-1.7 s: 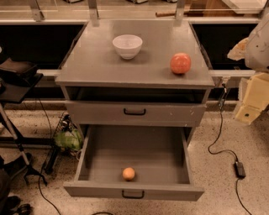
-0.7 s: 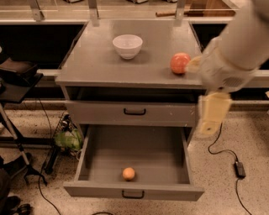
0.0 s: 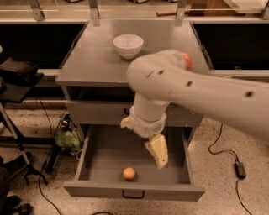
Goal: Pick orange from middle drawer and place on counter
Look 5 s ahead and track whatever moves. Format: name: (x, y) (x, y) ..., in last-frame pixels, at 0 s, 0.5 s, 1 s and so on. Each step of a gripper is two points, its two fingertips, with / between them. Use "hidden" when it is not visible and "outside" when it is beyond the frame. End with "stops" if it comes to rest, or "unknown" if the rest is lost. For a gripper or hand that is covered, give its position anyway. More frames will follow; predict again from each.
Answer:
robot gripper with yellow fingers: (161, 168)/(121, 127) (161, 167)/(121, 127) (160, 167)/(120, 128) (151, 162)/(112, 129) (141, 162)/(102, 136) (132, 162)/(92, 144) (129, 164)/(91, 150) (130, 167)/(94, 155) (133, 172)/(99, 156) (135, 176)/(104, 157) (136, 178)/(111, 161)

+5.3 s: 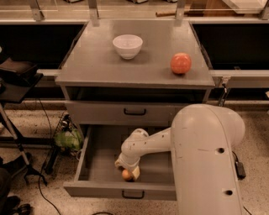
small orange: (128, 174) (124, 170) (126, 168) (133, 161) (141, 154) (149, 134) (154, 107) (137, 88) (111, 71) (91, 62) (81, 58)
robot gripper with yellow fingers: (135, 179)/(116, 166) (131, 176)/(119, 166) (131, 173)/(120, 163) (138, 168)/(127, 155) (146, 162)/(134, 148) (155, 143)/(142, 128) (160, 118)/(145, 101) (144, 100)/(127, 81) (120, 82)/(100, 62) (99, 75)/(82, 54) (87, 71)/(75, 49)

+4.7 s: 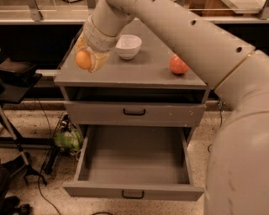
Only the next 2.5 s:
small orange: (85, 60) (80, 58) (77, 57) (76, 57) (75, 57) (82, 60)
robot gripper with yellow fingers: (92, 72)/(77, 51) (85, 70)/(74, 48) (81, 69)/(74, 48) (80, 69)/(74, 49) (78, 68)/(75, 50) (85, 72)/(82, 53)

